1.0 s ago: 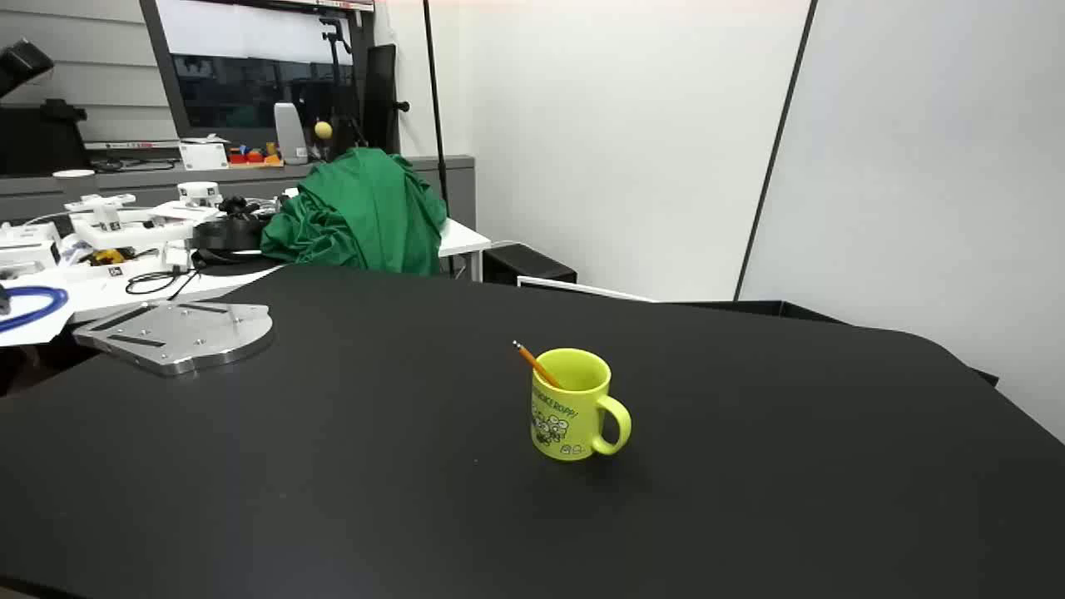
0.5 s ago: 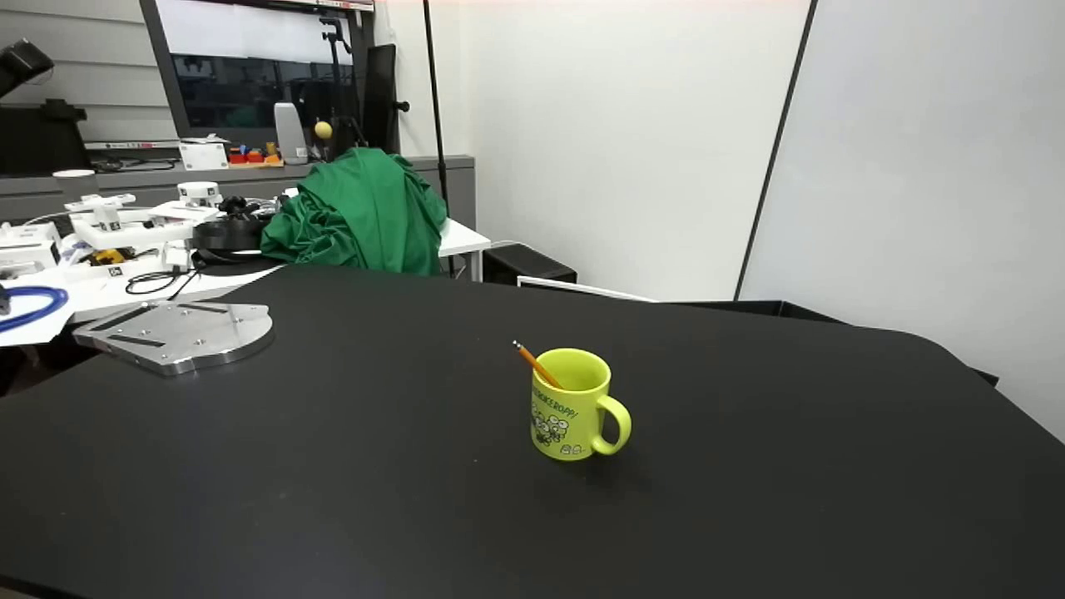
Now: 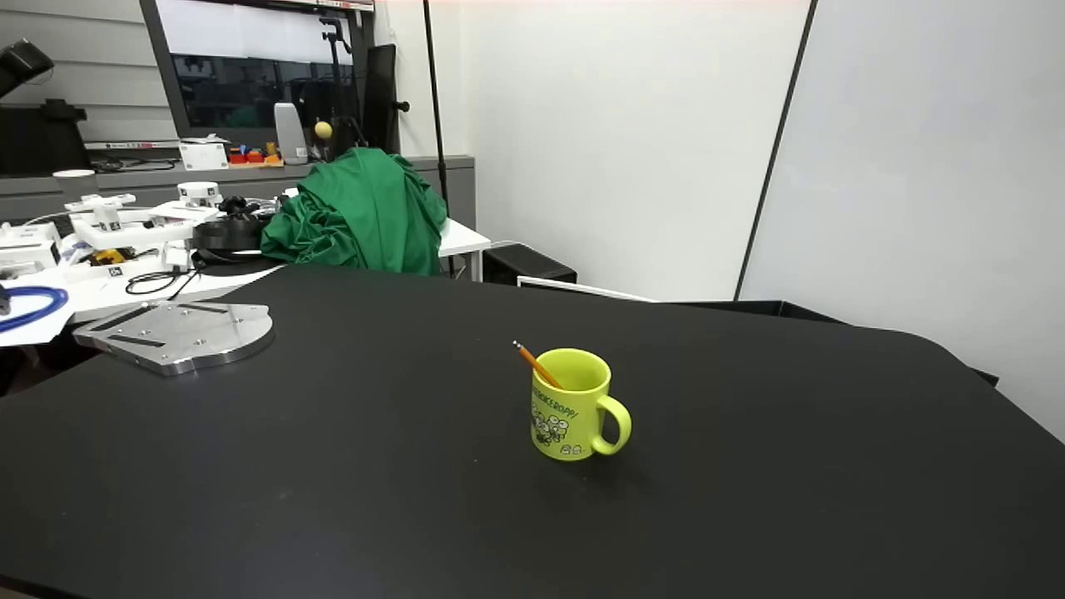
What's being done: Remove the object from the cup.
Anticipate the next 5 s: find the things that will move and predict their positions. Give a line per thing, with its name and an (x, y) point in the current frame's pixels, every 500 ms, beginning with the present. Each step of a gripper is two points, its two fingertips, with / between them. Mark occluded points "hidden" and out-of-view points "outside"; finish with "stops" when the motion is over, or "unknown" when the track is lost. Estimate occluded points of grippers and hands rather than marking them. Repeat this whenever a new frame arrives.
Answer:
gripper: outside (605, 10)/outside (584, 97)/(484, 86) (571, 141)/(508, 128) (555, 211)/(518, 194) (555, 275)/(524, 254) (567, 342)/(539, 317) (557, 360)/(530, 334) (550, 366)/(523, 338) (539, 369)/(512, 340) (517, 372)/(504, 356)

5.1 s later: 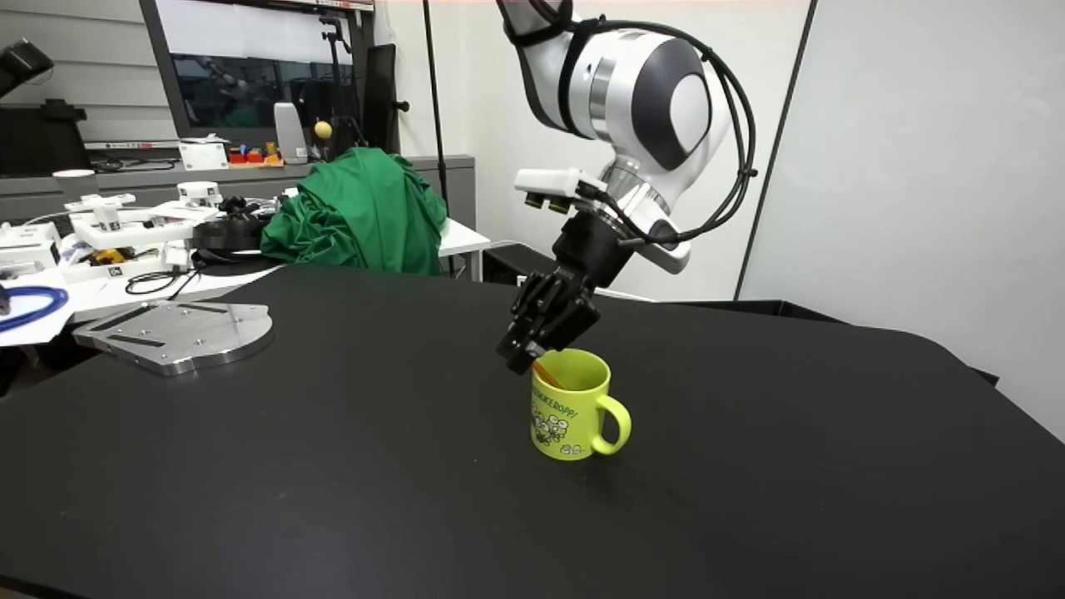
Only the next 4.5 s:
orange pencil-like tool: (556, 386) (553, 373) (521, 305) (465, 229) (422, 240) (413, 281) (433, 306) (447, 330) (449, 349) (449, 367)
gripper: (515, 372)/(504, 358) (510, 356)/(508, 353) (477, 280)/(474, 278) (419, 177)/(415, 175) (375, 216)/(369, 214) (374, 292)/(367, 290) (412, 325)/(407, 324) (424, 357)/(419, 355) (426, 380)/(421, 379) (436, 387)/(412, 380)

